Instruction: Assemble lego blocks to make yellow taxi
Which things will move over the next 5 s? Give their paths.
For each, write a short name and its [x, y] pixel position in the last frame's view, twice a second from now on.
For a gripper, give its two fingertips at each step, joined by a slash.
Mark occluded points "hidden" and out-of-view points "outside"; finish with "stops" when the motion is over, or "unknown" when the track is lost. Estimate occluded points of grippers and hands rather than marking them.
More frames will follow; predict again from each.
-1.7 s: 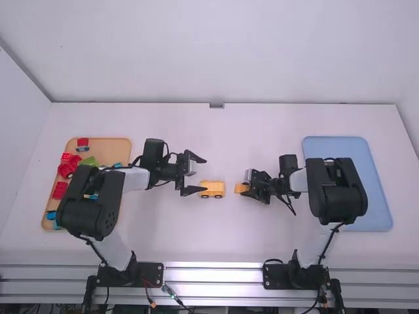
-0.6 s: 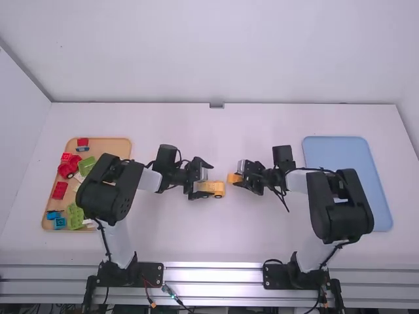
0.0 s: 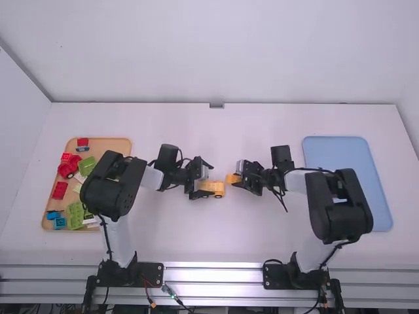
yellow lego brick: [233, 179] [230, 177] [225, 181] [218, 186] [215, 186] stops
robot's left gripper: [213, 168]/[214, 193] [214, 174]/[214, 198] [213, 182]/[212, 201] stops
robot's right gripper: [232, 183]/[233, 176] [229, 182]/[230, 175] [224, 186]/[224, 178] [218, 191]/[217, 183] [214, 191]/[214, 183] [211, 191]/[211, 183] [207, 192]/[207, 184] [211, 188]/[211, 181] [211, 190]/[211, 183] [208, 191]/[208, 184] [212, 186]/[212, 179]

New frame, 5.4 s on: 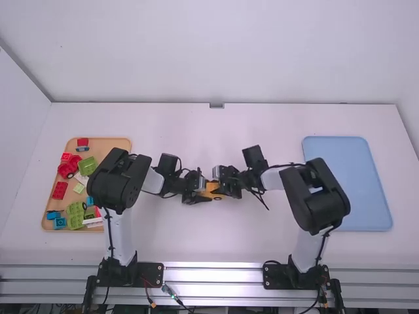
robot's left gripper: [212, 185]/[211, 200] [212, 185]/[211, 200] [212, 185]/[211, 199] [212, 185]/[211, 199] [211, 184]/[211, 199] [211, 182]/[211, 197] [211, 182]/[211, 196] [212, 182]/[211, 196] [212, 182]/[212, 197] [212, 177]/[212, 201] [206, 178]/[207, 201]
robot's right gripper: [211, 191]/[211, 184] [209, 190]/[209, 183] [209, 191]/[209, 184] [208, 191]/[208, 184] [208, 191]/[208, 183] [208, 189]/[208, 182] [207, 188]/[207, 181] [208, 190]/[209, 180] [208, 190]/[209, 178] [211, 191]/[212, 171] [220, 196]/[223, 171]

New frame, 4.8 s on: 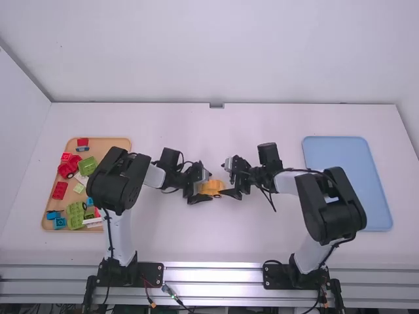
yellow toy car base: [211, 189] [211, 189] [211, 189] [214, 185] [244, 173] [304, 157] [328, 170] [327, 175] [327, 175] hidden hidden
yellow lego brick: [212, 184] [212, 184] [212, 184] [214, 179] [245, 167] [306, 152] [330, 165] [329, 171] hidden hidden hidden
robot's left gripper: [211, 175]/[212, 198] [201, 165]/[199, 191] [192, 160]/[192, 186] [192, 160]/[191, 186] [192, 156]/[192, 182] [190, 146]/[193, 172] [189, 143]/[193, 169] [182, 130]/[193, 153] [158, 124]/[181, 140] [133, 126]/[158, 135] [126, 150]/[143, 151]
robot's right gripper: [219, 192]/[222, 167] [216, 197]/[219, 173] [203, 195]/[206, 173] [203, 191]/[205, 178] [225, 173]/[231, 161] [306, 155]/[320, 150] [319, 167]/[335, 165] [319, 165]/[343, 166] [298, 139]/[327, 132] [285, 136]/[311, 128] [299, 141]/[317, 141]

